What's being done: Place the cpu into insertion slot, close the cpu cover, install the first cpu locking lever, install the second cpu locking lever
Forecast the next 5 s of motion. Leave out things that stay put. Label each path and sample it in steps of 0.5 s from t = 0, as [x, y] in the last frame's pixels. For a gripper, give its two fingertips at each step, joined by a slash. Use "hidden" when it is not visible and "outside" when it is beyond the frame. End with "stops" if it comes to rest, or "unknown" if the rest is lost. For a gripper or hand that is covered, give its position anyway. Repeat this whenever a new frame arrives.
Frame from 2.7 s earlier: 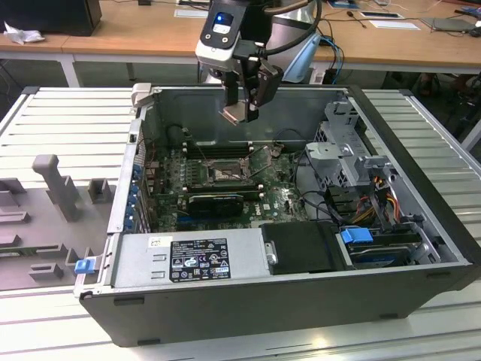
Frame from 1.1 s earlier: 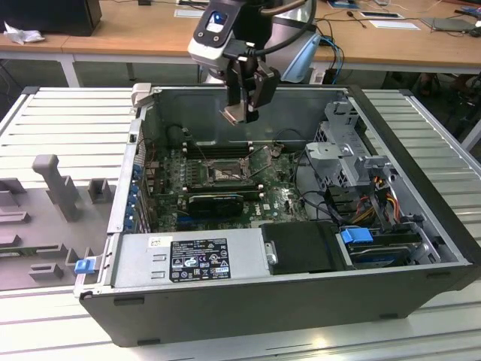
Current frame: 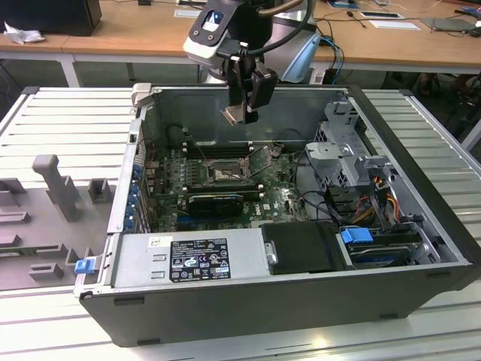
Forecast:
gripper: [249, 123]/[237, 108] [249, 123]/[238, 108] [248, 124]/[238, 108] [248, 124]/[239, 109] [248, 126]/[239, 110] [248, 128]/[239, 112] [247, 129]/[239, 113] stops

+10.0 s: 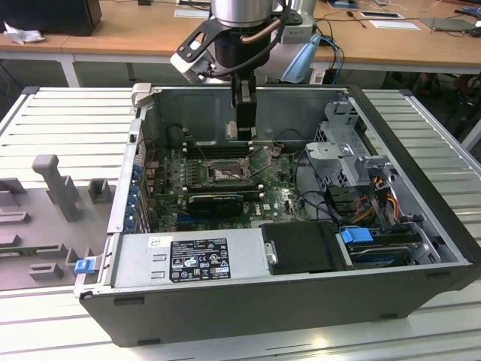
silver CPU chip: [241, 130] [241, 131] [241, 132] [240, 133] [240, 134] [240, 136] [240, 137] [240, 139] [240, 140] stops
gripper: [244, 141]/[242, 124] [244, 141]/[242, 125] [244, 142]/[242, 126] [244, 143]/[242, 127] [244, 145]/[242, 128] [243, 146]/[242, 130] [243, 147]/[242, 131] [243, 149]/[241, 132] [243, 150]/[241, 134] stops

